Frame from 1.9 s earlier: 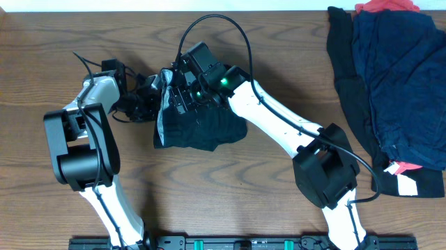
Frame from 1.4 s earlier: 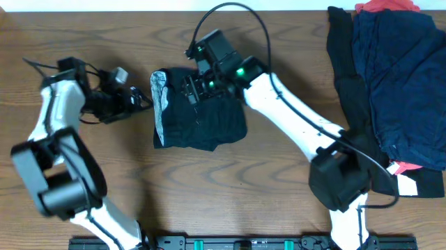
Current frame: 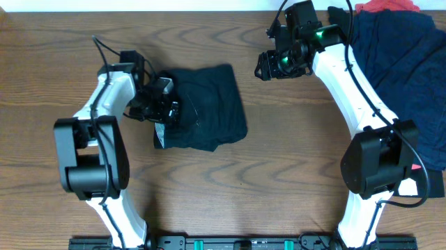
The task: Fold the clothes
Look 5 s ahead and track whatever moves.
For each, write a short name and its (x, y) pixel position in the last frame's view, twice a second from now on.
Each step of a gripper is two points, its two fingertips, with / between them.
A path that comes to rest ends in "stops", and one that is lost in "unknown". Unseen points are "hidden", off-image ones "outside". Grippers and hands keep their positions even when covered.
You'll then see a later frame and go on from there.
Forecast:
black shorts with light waistband: (200, 108) (200, 106) (186, 90) (150, 53) (115, 46) stops
robot's left gripper: (152, 116)/(179, 122) (167, 115)/(176, 116) (172, 90)/(173, 90) (126, 65)/(127, 65) (111, 66)/(111, 65) (113, 65)/(116, 38) (115, 68)/(128, 43) (100, 78)/(130, 61) (105, 79)/(137, 64) stops
robot's right gripper: (257, 73)/(275, 72) (268, 71)/(282, 71) (280, 74)/(290, 75) (278, 72)/(290, 72) (278, 72)/(291, 72) (279, 70)/(292, 71) (278, 68)/(293, 68) (286, 48)/(306, 41) (320, 44)/(371, 23) (322, 62)/(371, 41) (322, 66)/(372, 44)

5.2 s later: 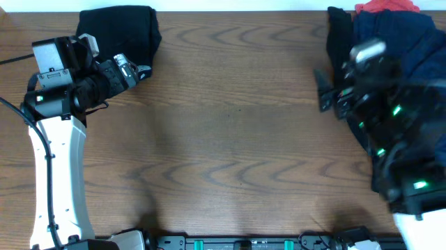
robot's left gripper: (105, 79)/(137, 65) (105, 79)/(137, 65) (105, 79)/(137, 65) (105, 79)/(137, 65) (105, 79)/(137, 65) (104, 79)/(137, 65) (125, 76)/(166, 82) (135, 132)/(172, 140) (132, 139)/(170, 146) (128, 141)/(166, 147) (127, 141)/(166, 147)
robot's right gripper: (313, 73)/(359, 53) (313, 122)/(353, 112) (313, 138)/(350, 131) (315, 142)/(354, 136) stops

